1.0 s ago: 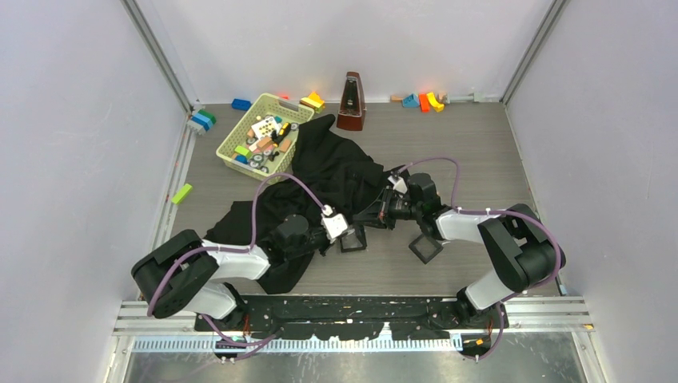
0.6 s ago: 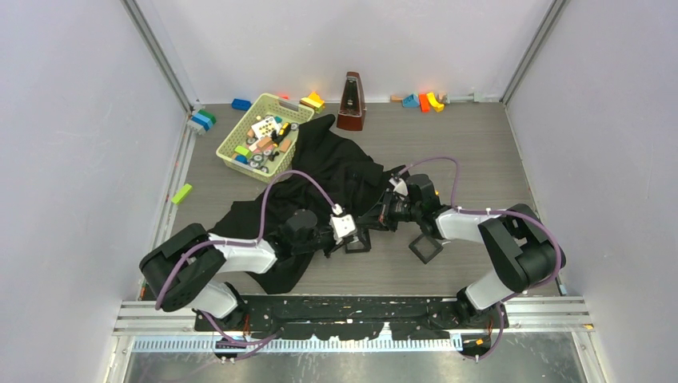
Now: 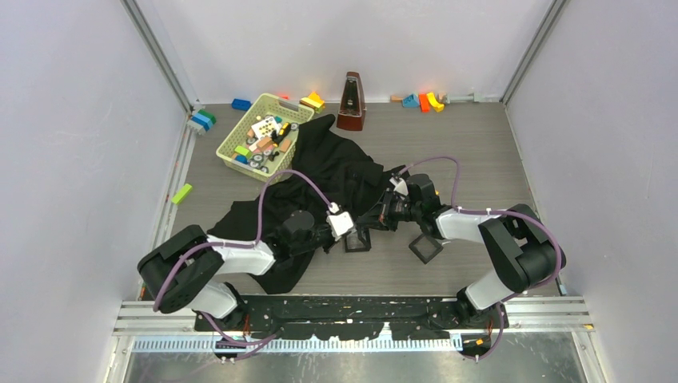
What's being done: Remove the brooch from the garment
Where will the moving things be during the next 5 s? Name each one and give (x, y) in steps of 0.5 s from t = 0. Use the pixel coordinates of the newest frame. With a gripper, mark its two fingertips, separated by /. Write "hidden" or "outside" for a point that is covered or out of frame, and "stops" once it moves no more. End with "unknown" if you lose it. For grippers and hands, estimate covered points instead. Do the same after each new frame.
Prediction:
small black square display box: (357, 240) (358, 240) (360, 239) (380, 232) (402, 227) (410, 222) stops
robot's left gripper: (351, 229)/(351, 229) (354, 231)/(355, 233) (352, 230)/(359, 248) (346, 229)/(356, 244) (335, 229)/(346, 241) (291, 203)/(314, 208) (275, 213)/(296, 208) (281, 214)/(290, 209) (279, 217)/(279, 217) (260, 219)/(286, 208) (288, 174)/(313, 174)
robot's right gripper: (358, 223)/(358, 223) (358, 222)/(358, 222) (360, 222)/(360, 222) (380, 223)/(380, 223) (396, 220)/(397, 220) (398, 205)/(420, 206) (352, 186)/(374, 188) (370, 198)/(370, 198) (385, 206)/(385, 206) (371, 210)/(386, 209) (366, 155)/(387, 157)

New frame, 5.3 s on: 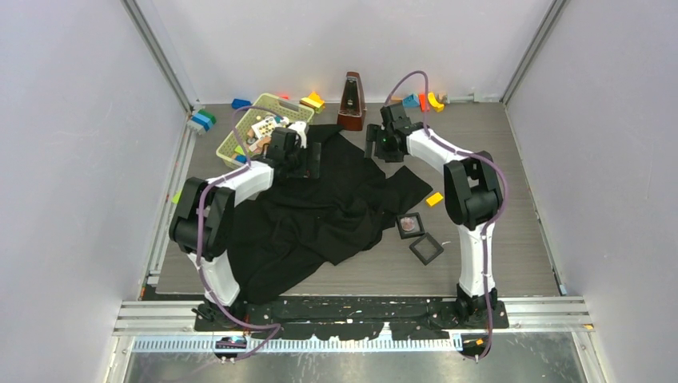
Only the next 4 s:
black garment: (312, 212) (312, 210) (311, 208) (313, 194) (309, 200) (307, 204) stops
robot's left gripper: (295, 167)/(320, 169) (300, 167)/(312, 168) (308, 160)/(308, 160) (289, 88)/(290, 88) (292, 107)/(292, 107) (279, 145)/(304, 145) (253, 186)/(283, 185) (231, 207)/(261, 204) (230, 193)/(257, 191)
robot's right gripper: (365, 158)/(385, 161) (360, 152)/(371, 152) (357, 151)/(357, 151) (361, 78)/(361, 78) (362, 107)/(362, 107) (375, 139)/(398, 141) (403, 167)/(427, 170) (441, 186)/(468, 193) (451, 191)/(476, 199)

